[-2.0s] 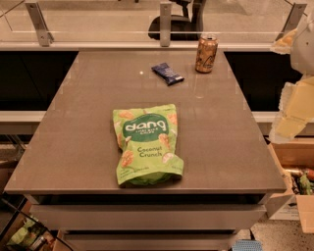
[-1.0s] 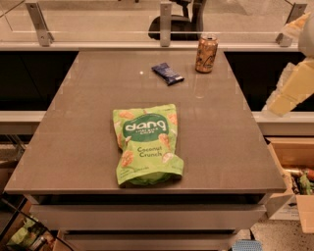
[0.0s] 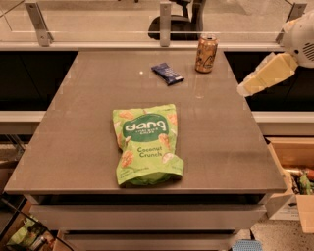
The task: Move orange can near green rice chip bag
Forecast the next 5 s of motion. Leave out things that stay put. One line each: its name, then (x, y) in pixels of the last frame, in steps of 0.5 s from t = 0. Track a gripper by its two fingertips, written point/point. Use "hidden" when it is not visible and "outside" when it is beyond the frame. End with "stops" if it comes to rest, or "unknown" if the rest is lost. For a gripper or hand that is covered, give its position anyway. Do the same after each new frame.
robot gripper with yellow fingers: (241, 91)/(285, 27) (231, 86)/(281, 35) (225, 81)/(275, 41) (220, 75)/(270, 44) (215, 69)/(263, 42) (210, 62)/(257, 41) (203, 56)/(249, 39) (201, 55)/(245, 40) (199, 54)/(241, 41) (196, 51)/(236, 39) (191, 49)/(231, 37)

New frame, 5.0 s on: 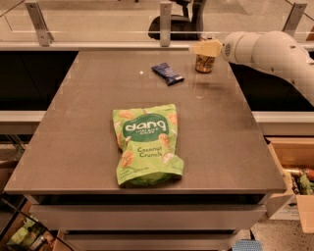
orange soda can: (207, 53) (207, 53) (206, 53) (205, 53) (204, 53) (204, 52) (205, 51) (208, 49) (212, 50) (218, 53) (220, 60)
robot gripper with yellow fingers: (191, 49)/(231, 37) (187, 50)/(227, 38) (188, 49)/(222, 39) (191, 48)/(218, 40) (195, 47)/(213, 41) (195, 46)/(213, 40) (194, 45)/(214, 38) (197, 42)/(218, 36) (201, 42)/(223, 37) (206, 46)/(231, 39) (208, 53)/(234, 45)

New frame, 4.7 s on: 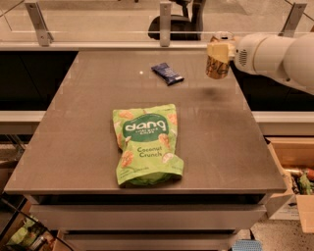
orange soda can: (220, 55) (221, 62) (219, 70) (217, 81) (218, 93) (219, 104) (221, 113) (221, 116) stops
robot gripper with yellow fingers: (208, 49)/(233, 41) (208, 55)/(235, 47) (205, 63)/(234, 55) (202, 73)/(234, 65) (203, 85)/(235, 79) (204, 96)/(237, 91) (206, 104)/(240, 100) (206, 107)/(240, 103) (205, 109)/(238, 104) (205, 109)/(238, 104) (194, 113)/(250, 107)

